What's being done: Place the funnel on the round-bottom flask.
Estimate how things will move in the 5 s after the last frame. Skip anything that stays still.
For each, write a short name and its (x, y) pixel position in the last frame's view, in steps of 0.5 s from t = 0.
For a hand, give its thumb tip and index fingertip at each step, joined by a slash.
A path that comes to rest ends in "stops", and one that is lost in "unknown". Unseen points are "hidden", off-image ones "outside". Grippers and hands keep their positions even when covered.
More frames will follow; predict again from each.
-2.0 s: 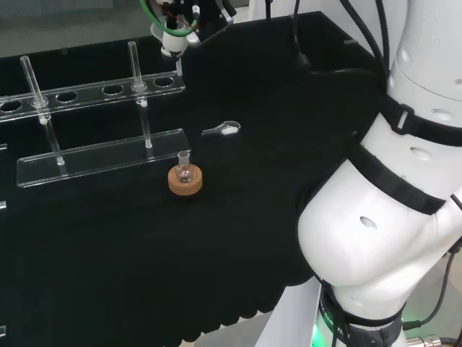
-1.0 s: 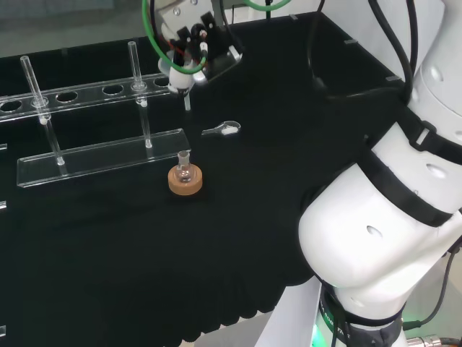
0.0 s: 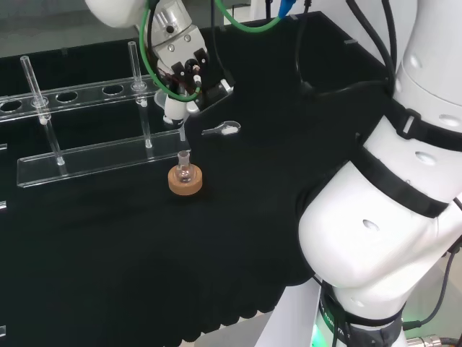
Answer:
translucent plastic funnel: (176, 110) (176, 114) (178, 119) (178, 126) (179, 128) (180, 130) (180, 134) (181, 137) (181, 140) stops
five-fingered robot hand: (176, 125)/(185, 116) (177, 129)/(185, 120) (178, 134)/(186, 124) (178, 141)/(186, 131) (179, 142)/(187, 133) (180, 144)/(188, 135) (181, 148)/(188, 138) (181, 150)/(189, 141) (181, 153)/(189, 144) stops

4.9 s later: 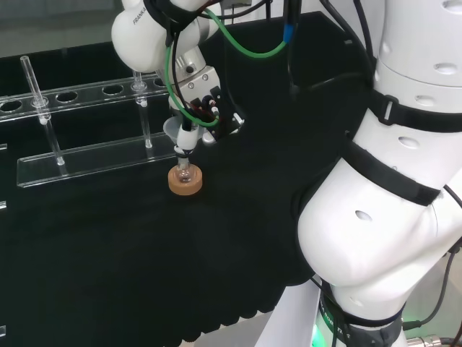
five-fingered robot hand: (183, 154)/(191, 145) (182, 154)/(190, 145) (182, 154)/(191, 145) (183, 155)/(192, 145) (181, 155)/(191, 146) (179, 156)/(189, 147) (179, 156)/(189, 147) (178, 157)/(189, 147) (177, 157)/(188, 147) (176, 157)/(189, 147) (172, 154)/(194, 145)

